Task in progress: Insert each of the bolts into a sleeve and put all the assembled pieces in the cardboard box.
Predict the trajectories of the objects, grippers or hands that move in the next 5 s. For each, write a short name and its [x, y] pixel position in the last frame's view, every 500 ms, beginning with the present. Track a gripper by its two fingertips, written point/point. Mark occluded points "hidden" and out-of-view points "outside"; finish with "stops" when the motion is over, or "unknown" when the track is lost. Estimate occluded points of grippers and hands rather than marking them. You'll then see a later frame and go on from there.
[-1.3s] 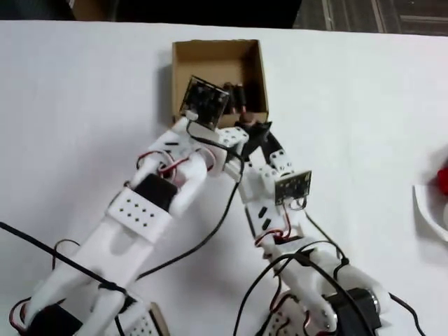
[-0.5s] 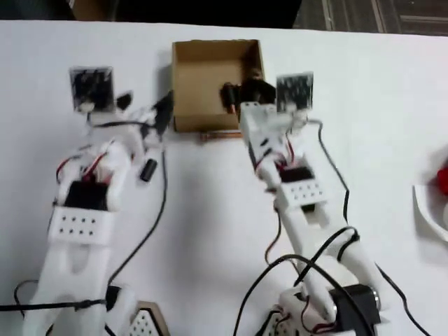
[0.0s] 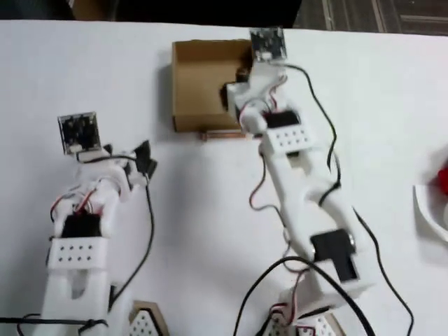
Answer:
copper bolt: [242, 80] hidden hidden hidden hidden hidden [216, 97] stops
black sleeve: [242, 79] hidden hidden hidden hidden hidden hidden [216, 95] stops
left gripper: [109, 145]/[148, 141] [111, 148]/[149, 144] [112, 151]/[150, 148] [113, 155]/[150, 151] [113, 155]/[150, 150] [102, 155]/[138, 148] [72, 155]/[109, 142] [25, 167]/[48, 151] [20, 170]/[41, 154] stops
right gripper: [236, 81]/[249, 79] [227, 86]/[241, 84] [219, 91]/[232, 88] [210, 96]/[224, 93] [209, 96]/[225, 92] [211, 94]/[231, 90] [218, 90]/[239, 86] [154, 141]/[170, 129] [141, 168]/[158, 162] [139, 169]/[158, 167] [141, 168]/[158, 168]

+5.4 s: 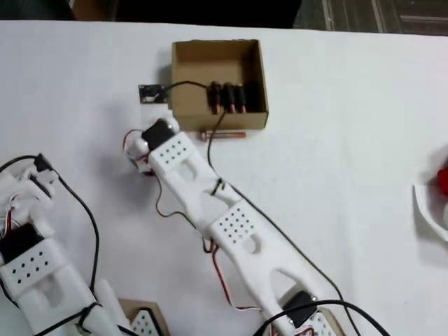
black sleeve: [150, 167] hidden hidden hidden hidden hidden hidden [277, 100] [301, 121] [322, 133] [335, 140]
left gripper: [20, 170]/[41, 154] [28, 167]/[49, 151] [63, 161]/[87, 149] [75, 160]/[101, 148] [76, 160]/[102, 148] [88, 156]/[115, 147] [127, 148]/[165, 146] [158, 153]/[190, 158] [203, 137]/[223, 155] [209, 134]/[222, 152] [213, 132]/[222, 149]
right gripper: [143, 165]/[158, 168] [151, 157]/[164, 159] [146, 129]/[160, 130] [162, 83]/[176, 82] [182, 65]/[197, 65] [211, 65]/[226, 66] [251, 76]/[265, 77] [268, 99]/[284, 104] [293, 119]/[308, 125] [314, 130]/[329, 137] [327, 136]/[342, 144]

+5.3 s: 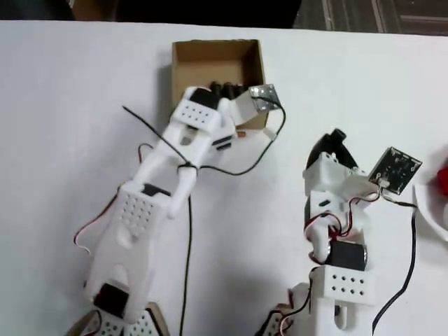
copper bolt: [223, 136] hidden hidden [223, 139] [223, 140] [223, 142] hidden [222, 137] [222, 138] [221, 146] hidden
left gripper: [214, 132]/[223, 148] [215, 132]/[218, 156] [216, 133]/[216, 156] [217, 134]/[218, 150] [217, 135]/[218, 152] [218, 137]/[218, 150] [214, 135]/[213, 158] [212, 133]/[212, 148] [212, 134]/[213, 147] [209, 143]/[209, 156] [205, 138]/[206, 150]

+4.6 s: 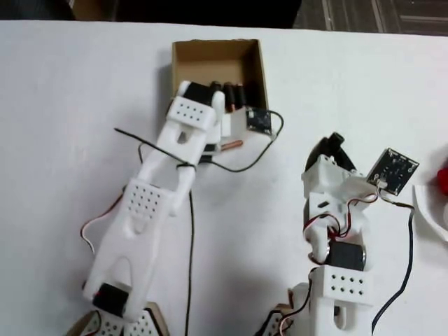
black sleeve: [334, 143] [330, 136] [326, 130] [324, 128] stops
copper bolt: [221, 148] hidden hidden hidden hidden [183, 190] hidden hidden [186, 176] stops
left gripper: [208, 145]/[208, 158] [204, 136]/[206, 148] [200, 127]/[203, 137] [189, 140]/[192, 149] [174, 166]/[175, 175] [162, 188]/[161, 198] [161, 192]/[160, 207] [163, 176]/[161, 191] [161, 161]/[165, 176] [153, 158]/[174, 162] [162, 172]/[185, 164]
right gripper: [326, 139]/[340, 148] [321, 132]/[337, 141] [317, 126]/[333, 134] [315, 124]/[331, 132] stops

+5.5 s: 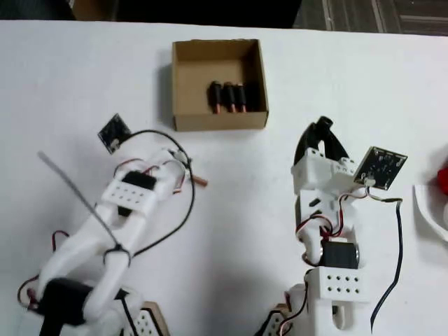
black sleeve: [322, 128] [322, 128] [322, 128] [322, 128] [322, 128] [319, 128] [316, 127] [316, 127] [316, 127] [314, 127] [304, 129]
copper bolt: [186, 176] [186, 176] [186, 176] [180, 179] [175, 183] [174, 185] [174, 186] [174, 185] [176, 185] [178, 184] [183, 174]
left gripper: [166, 176]/[181, 158] [170, 179]/[188, 158] [174, 178]/[191, 158] [169, 179]/[184, 171] [164, 179]/[176, 184] [166, 180]/[177, 189] [170, 181]/[181, 189] [172, 178]/[184, 184] [174, 175]/[188, 180] [175, 178]/[186, 183] [181, 171]/[189, 175]
right gripper: [314, 124]/[329, 132] [314, 124]/[329, 132] [314, 124]/[329, 132] [314, 124]/[329, 132] [314, 124]/[329, 132] [310, 124]/[326, 131] [307, 124]/[323, 131] [307, 124]/[323, 131] [307, 124]/[323, 131] [305, 124]/[321, 131] [295, 127]/[311, 132]

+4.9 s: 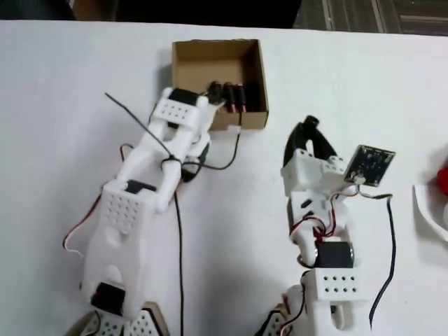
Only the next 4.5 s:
black sleeve: [309, 127] [282, 139] [265, 142] [256, 139] [253, 139] hidden hidden hidden hidden hidden
copper bolt: [180, 181] [194, 150] [218, 122] [240, 90] [250, 77] [264, 85] [256, 82] [254, 81] [252, 85] [250, 89]
left gripper: [178, 178]/[186, 182] [192, 144]/[201, 147] [214, 117]/[223, 121] [235, 91]/[246, 96] [243, 80]/[255, 85] [257, 87]/[270, 92] [250, 84]/[263, 89] [248, 84]/[261, 88] [246, 88]/[259, 92] [243, 92]/[257, 96]
right gripper: [300, 124]/[316, 130] [274, 138]/[290, 141] [257, 140]/[275, 139] [247, 138]/[267, 135] [243, 137]/[264, 134] [243, 136]/[263, 132] [241, 130]/[260, 125] stops

